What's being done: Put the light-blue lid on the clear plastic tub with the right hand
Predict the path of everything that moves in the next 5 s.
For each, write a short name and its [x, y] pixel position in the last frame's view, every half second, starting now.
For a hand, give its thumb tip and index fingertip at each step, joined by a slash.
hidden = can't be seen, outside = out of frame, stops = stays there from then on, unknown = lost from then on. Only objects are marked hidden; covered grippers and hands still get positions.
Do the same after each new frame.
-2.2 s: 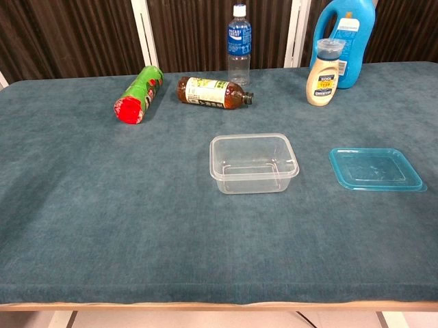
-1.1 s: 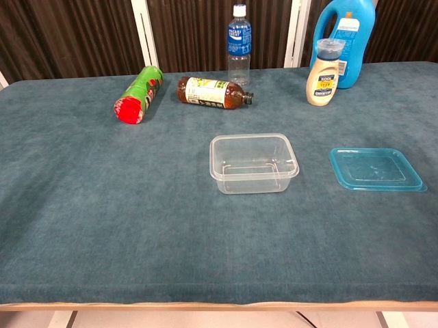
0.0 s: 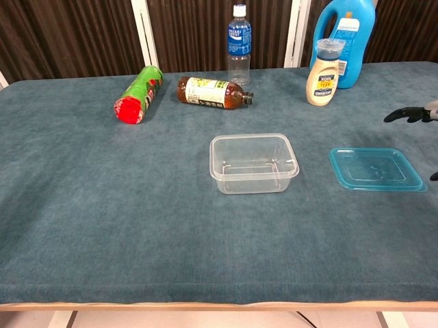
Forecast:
light-blue lid: [376, 169] [376, 169] [374, 168] [374, 163] [377, 131] [323, 130] [278, 134] [259, 139] [252, 141] [248, 147] [248, 154]
right robot hand: [430, 179]/[384, 121] [409, 187]/[365, 131] [400, 193]/[356, 137] [398, 187]/[360, 137] [401, 163]/[366, 103] [349, 164]/[313, 101] [303, 167]/[271, 105] [283, 170]/[253, 110] [275, 172]/[246, 116] [272, 176]/[243, 120] [276, 173]/[244, 108]

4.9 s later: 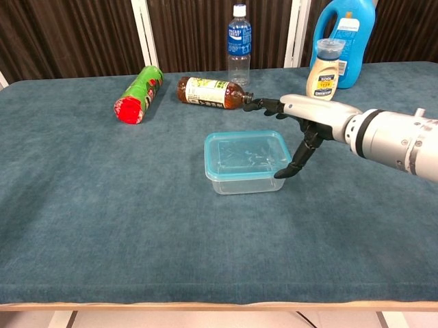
light-blue lid: [248, 154] [248, 154] [248, 154] [248, 156] [249, 156] [248, 156] [248, 156] [249, 156] [253, 156] stops
clear plastic tub: [248, 165] [248, 165] [248, 165] [248, 165] [249, 165] [248, 165] [248, 165] [249, 165] [254, 165] stops
right robot hand: [274, 176]/[243, 109] [283, 159]/[247, 105] [268, 146]/[230, 135] [264, 154]/[224, 141] [264, 154]/[224, 141] [256, 139]/[215, 125] [241, 156]/[201, 143] [240, 161]/[200, 150] [246, 162]/[206, 150] [251, 151]/[209, 136] [263, 157]/[216, 142]

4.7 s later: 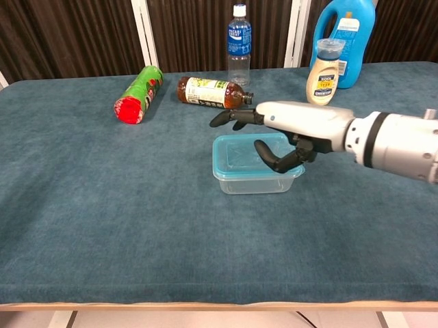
right robot hand: [256, 141]/[210, 125] [268, 167]/[220, 154] [266, 178]/[217, 164] [265, 183]/[216, 168] [266, 185]/[217, 171] [274, 176]/[226, 162] [290, 171]/[242, 157] [297, 175]/[248, 160] [296, 179]/[248, 163] [296, 182]/[248, 166] [299, 177]/[251, 159]

